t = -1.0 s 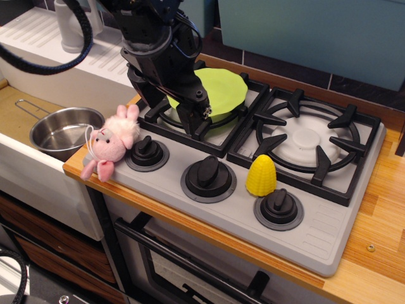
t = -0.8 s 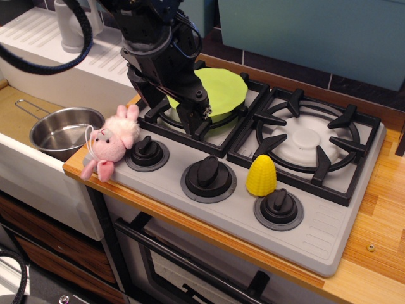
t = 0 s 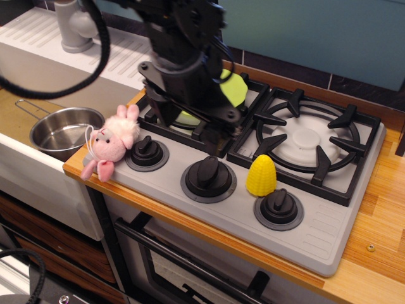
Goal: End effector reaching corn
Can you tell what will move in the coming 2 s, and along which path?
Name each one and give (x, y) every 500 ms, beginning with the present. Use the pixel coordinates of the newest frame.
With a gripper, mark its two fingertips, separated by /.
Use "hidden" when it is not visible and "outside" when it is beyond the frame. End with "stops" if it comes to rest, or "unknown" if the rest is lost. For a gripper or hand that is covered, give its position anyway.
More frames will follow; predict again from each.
black robot gripper: (168, 126)/(213, 153) (200, 125)/(246, 154) (228, 110)/(273, 137) (226, 113)/(271, 142) (206, 143)/(252, 172)

